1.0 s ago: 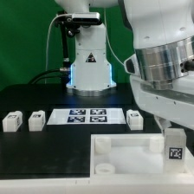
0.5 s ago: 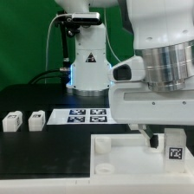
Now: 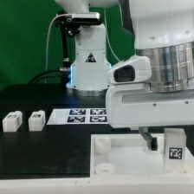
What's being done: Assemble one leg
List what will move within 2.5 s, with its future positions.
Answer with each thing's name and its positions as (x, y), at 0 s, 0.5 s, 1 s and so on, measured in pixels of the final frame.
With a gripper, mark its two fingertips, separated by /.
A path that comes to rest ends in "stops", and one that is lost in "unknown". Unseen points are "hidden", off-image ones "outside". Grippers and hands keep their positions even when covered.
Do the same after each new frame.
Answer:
white table leg with marker tags: (175, 151) (173, 151) (171, 151) (170, 150) (171, 149) (172, 147)
white square tabletop: (140, 156) (141, 156) (139, 155) (137, 153) (136, 156) (136, 155)
robot gripper: (155, 150)/(192, 150) (161, 148)/(182, 158) (164, 147)/(177, 159) (167, 147)/(172, 161) (169, 133)/(173, 152) (172, 122)/(178, 138)

